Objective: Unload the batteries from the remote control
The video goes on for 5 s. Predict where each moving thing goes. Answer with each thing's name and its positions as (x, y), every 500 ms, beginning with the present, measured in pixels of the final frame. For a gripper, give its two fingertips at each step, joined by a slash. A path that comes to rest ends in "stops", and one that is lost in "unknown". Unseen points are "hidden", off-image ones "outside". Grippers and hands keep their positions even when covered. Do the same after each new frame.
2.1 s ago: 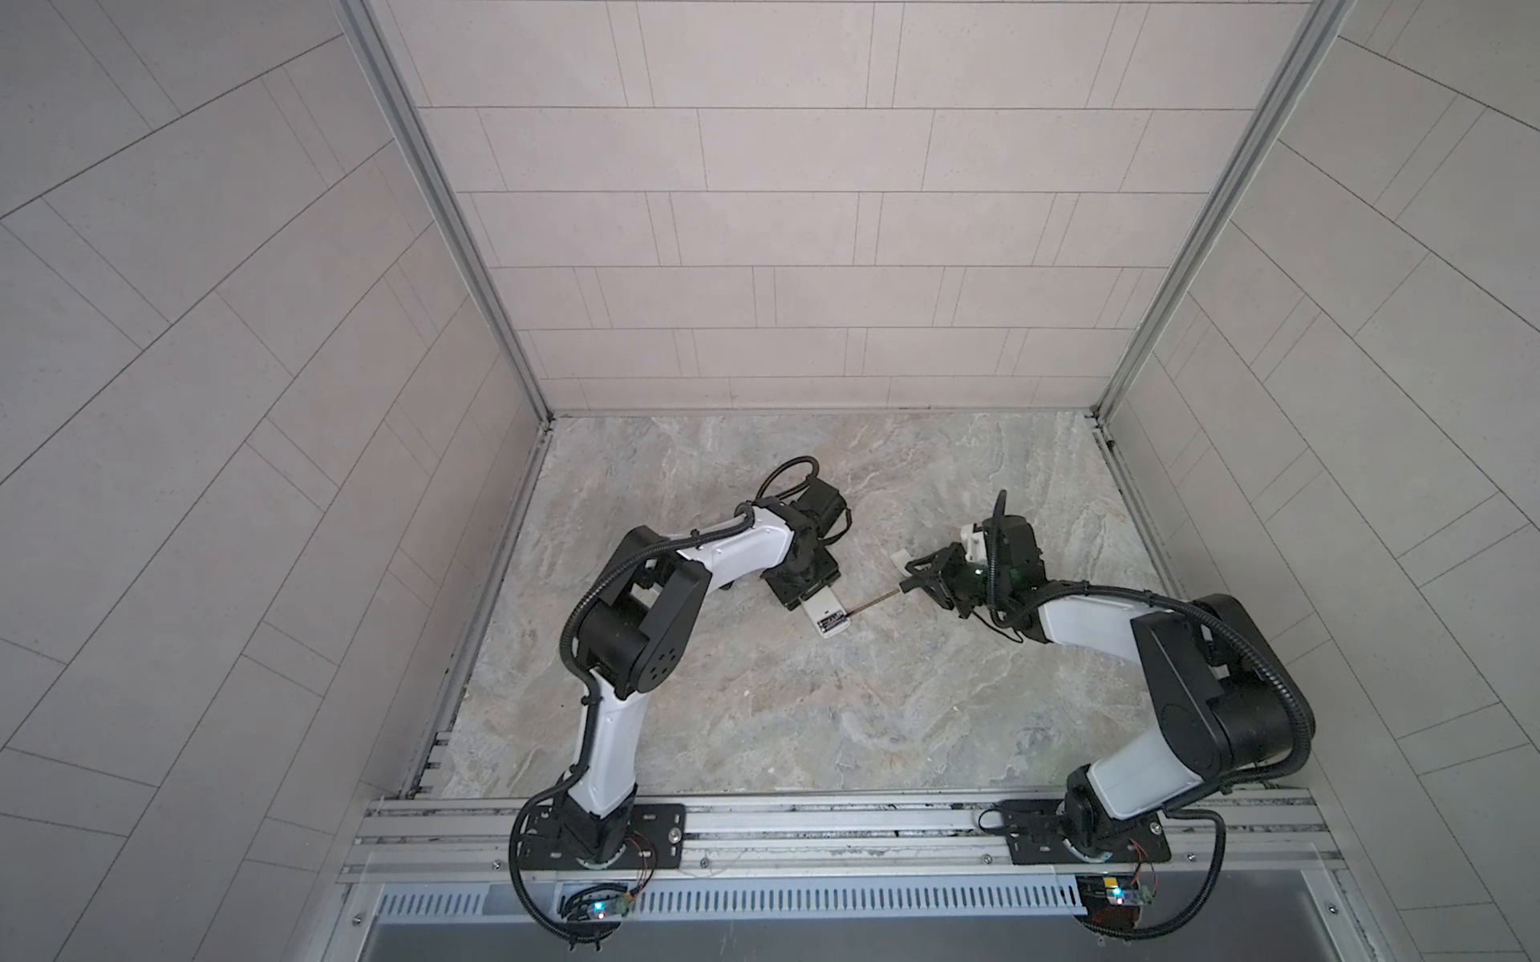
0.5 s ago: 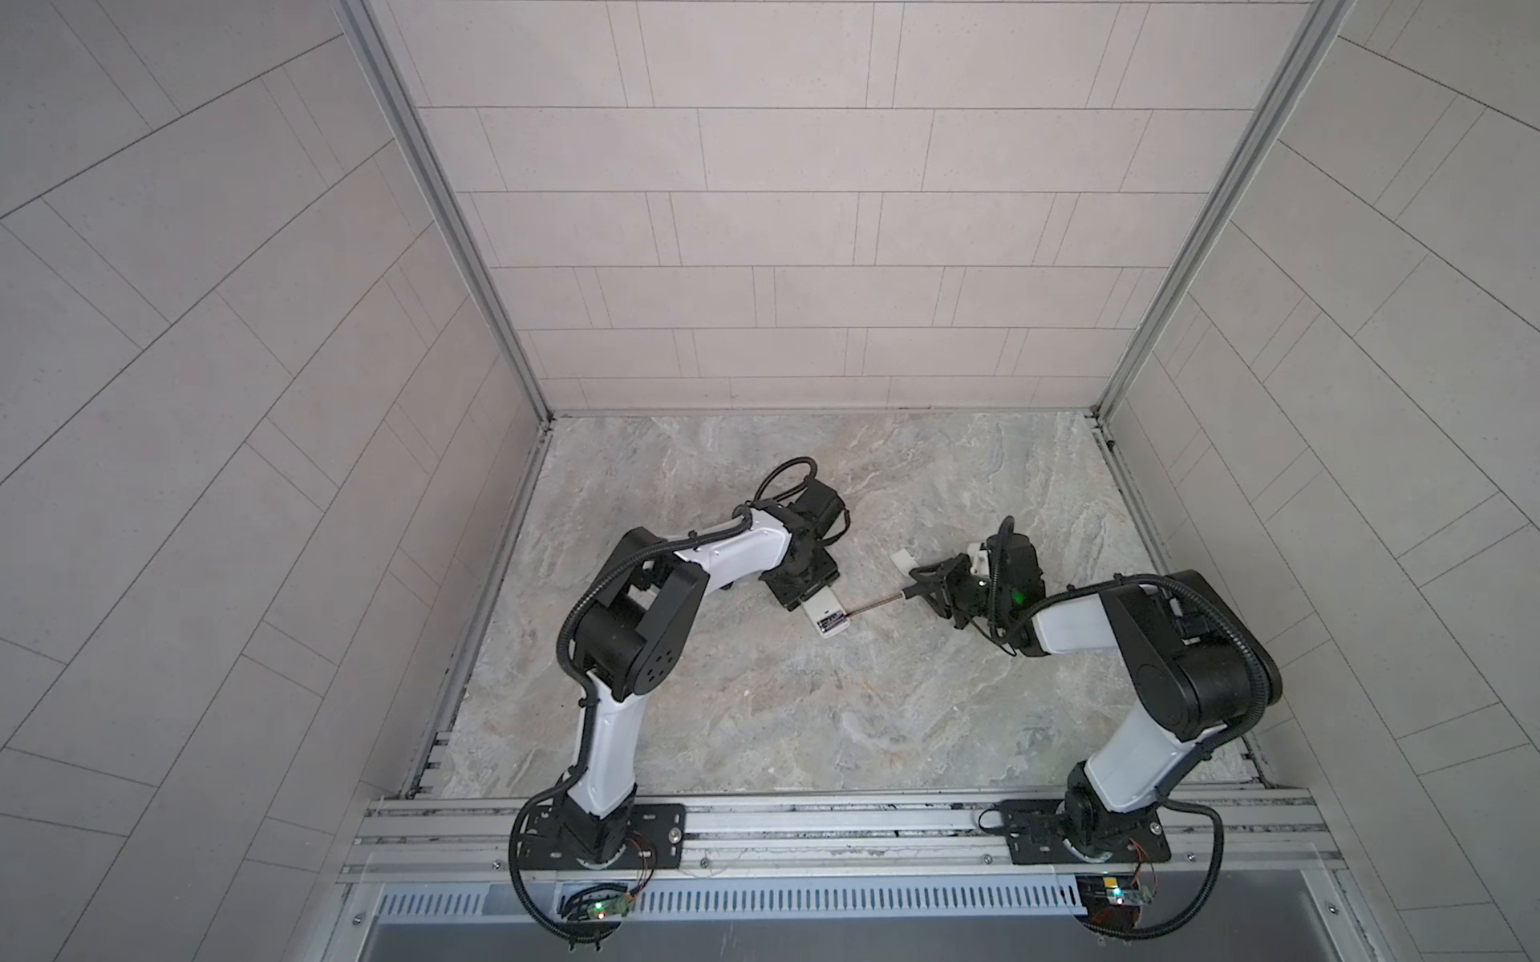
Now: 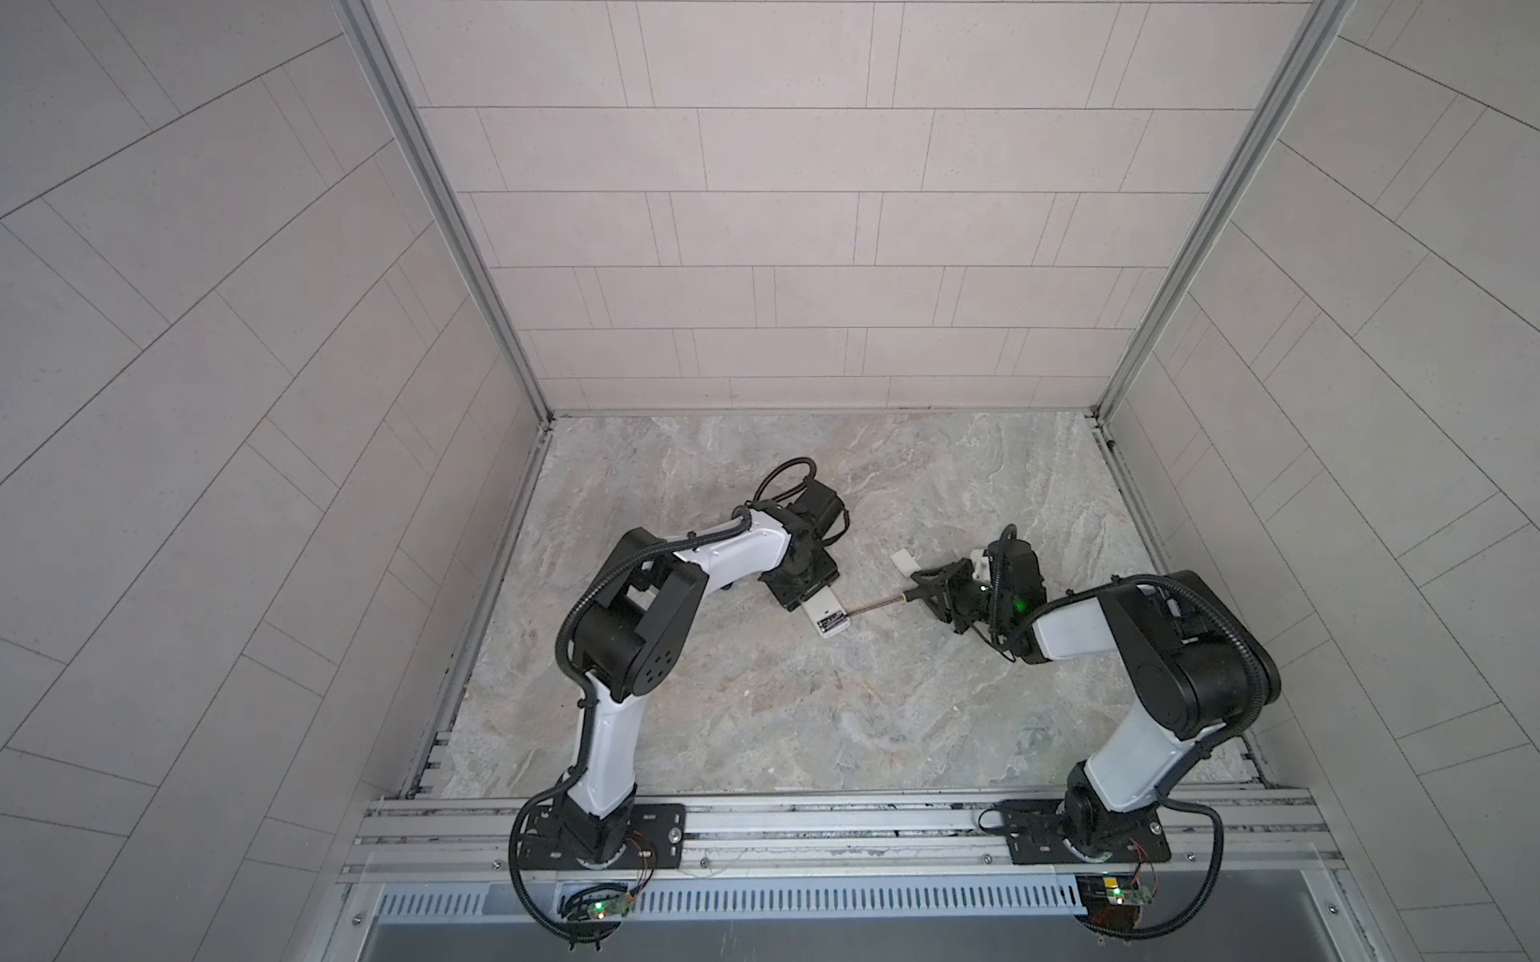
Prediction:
white remote control: (818, 601) (818, 601) (819, 601) (820, 601) (824, 598) (832, 589) (842, 577) stops
thin black-handled screwdriver: (905, 596) (907, 596) (909, 599) (911, 602) (914, 589) (919, 560) (915, 556) stops
small dark battery: (833, 620) (833, 620) (833, 620) (834, 620) (838, 616) (845, 608) hidden hidden (808, 594) stops
left gripper: (799, 606)/(830, 584) (799, 606)/(830, 584) (799, 606)/(830, 584) (799, 606)/(830, 584) (802, 604)/(833, 582) (808, 600)/(840, 576) (806, 595)/(842, 571) (791, 585)/(835, 562) (791, 559)/(849, 541) (800, 564)/(859, 551) (805, 569)/(865, 557)
right gripper: (912, 584)/(919, 599) (912, 587)/(919, 601) (914, 589)/(922, 603) (916, 591)/(925, 605) (918, 576)/(929, 590) (920, 546)/(933, 557) (913, 544)/(927, 554) (911, 543)/(925, 552) stops

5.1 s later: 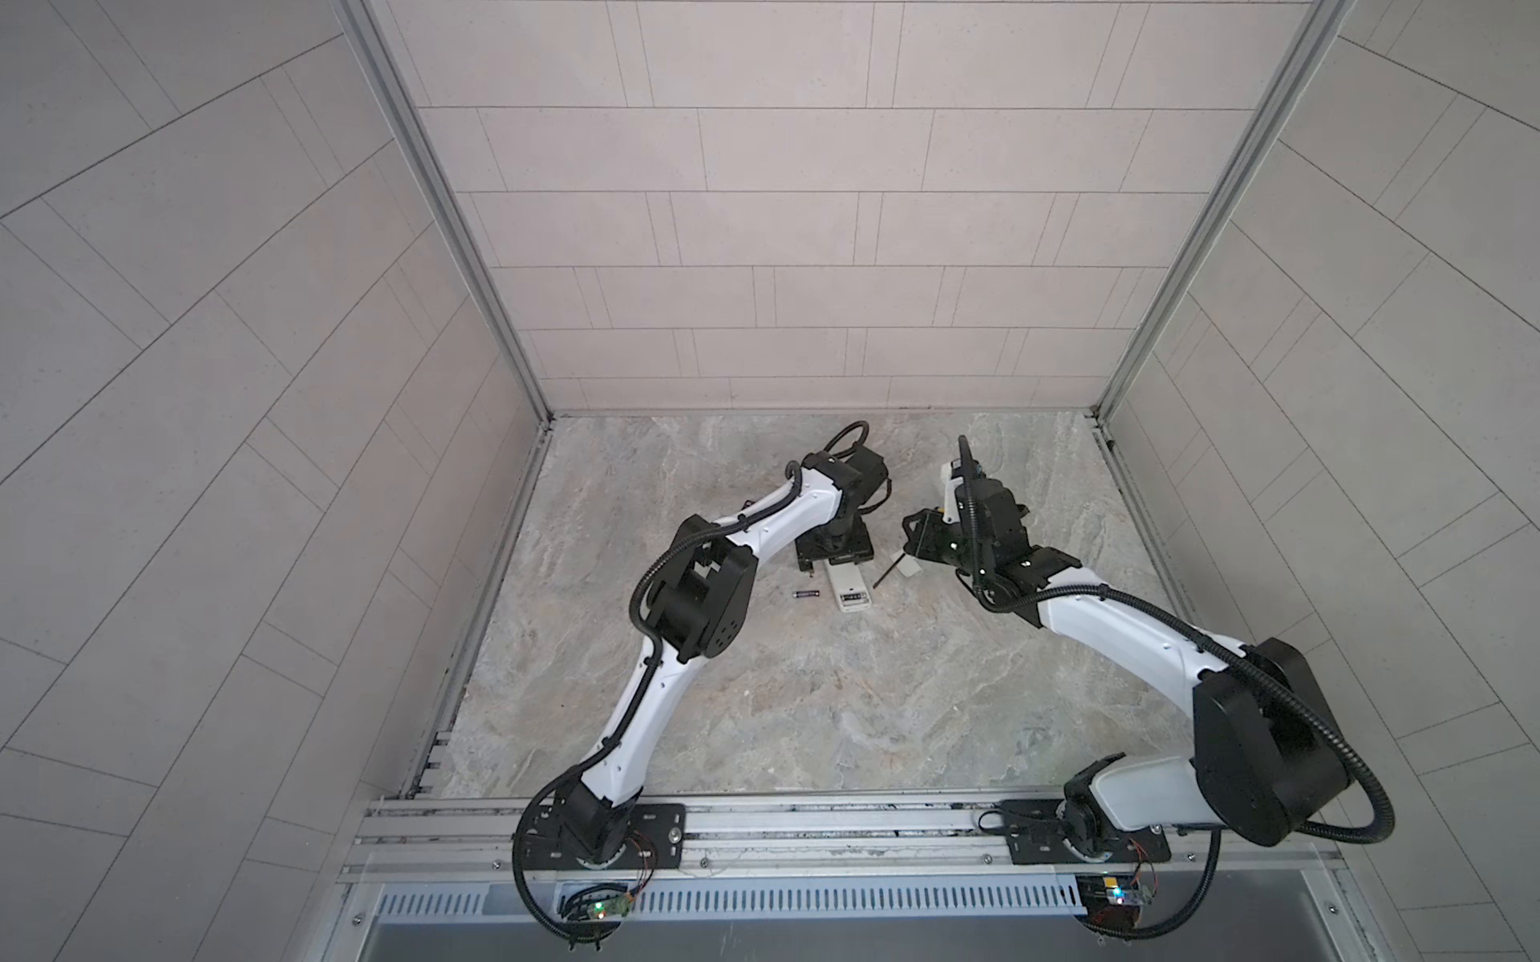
thin black-handled screwdriver: (907, 551) (893, 556) (894, 562) (888, 564) (878, 570) (885, 563) (897, 565) (908, 566) (917, 571) (917, 586) (902, 587)
left gripper: (806, 570)/(866, 558) (806, 570)/(866, 558) (804, 561)/(866, 549) (803, 552)/(864, 540) (799, 556)/(854, 546) (795, 554)/(852, 542) (797, 556)/(856, 549) (799, 558)/(859, 555) (801, 562)/(861, 562) (800, 571)/(860, 571) (772, 566)/(834, 560)
right gripper: (902, 541)/(914, 553) (890, 546)/(902, 558) (890, 553)/(902, 563) (883, 555)/(896, 564) (873, 563)/(885, 570) (881, 556)/(893, 563) (892, 558)/(904, 566) (903, 561)/(915, 568) (912, 565)/(924, 572) (910, 579)/(924, 584) (897, 580)/(911, 585)

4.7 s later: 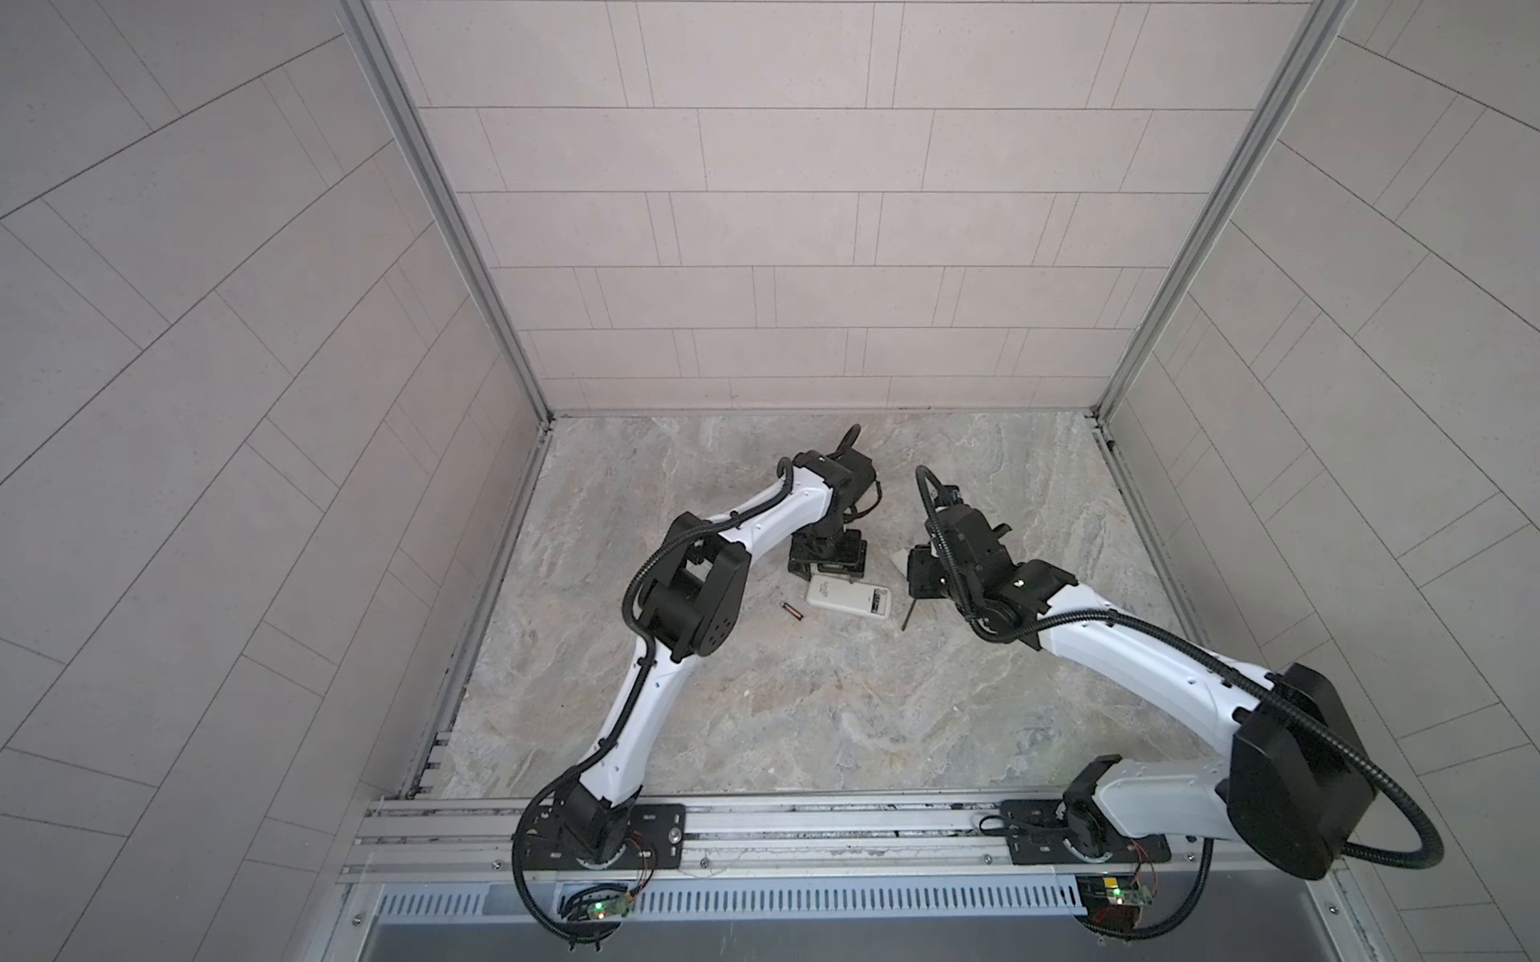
thin black-handled screwdriver: (917, 592) (893, 584) (888, 576) (893, 564) (889, 554) (901, 543) (941, 529) (931, 519) (923, 529) (913, 541) (896, 547)
left gripper: (799, 575)/(859, 575) (753, 560)/(818, 551) (761, 567)/(829, 556) (773, 567)/(833, 566) (771, 580)/(833, 581) (777, 590)/(843, 591) (801, 599)/(869, 601) (806, 606)/(866, 606) stops
right gripper: (910, 584)/(924, 589) (888, 577)/(902, 582) (882, 568)/(897, 573) (885, 558)/(900, 561) (882, 548)/(896, 553) (895, 536)/(909, 544) (938, 522)/(950, 532) (929, 512)/(941, 522) (920, 522)/(932, 533) (910, 533)/(922, 545) (893, 540)/(905, 550)

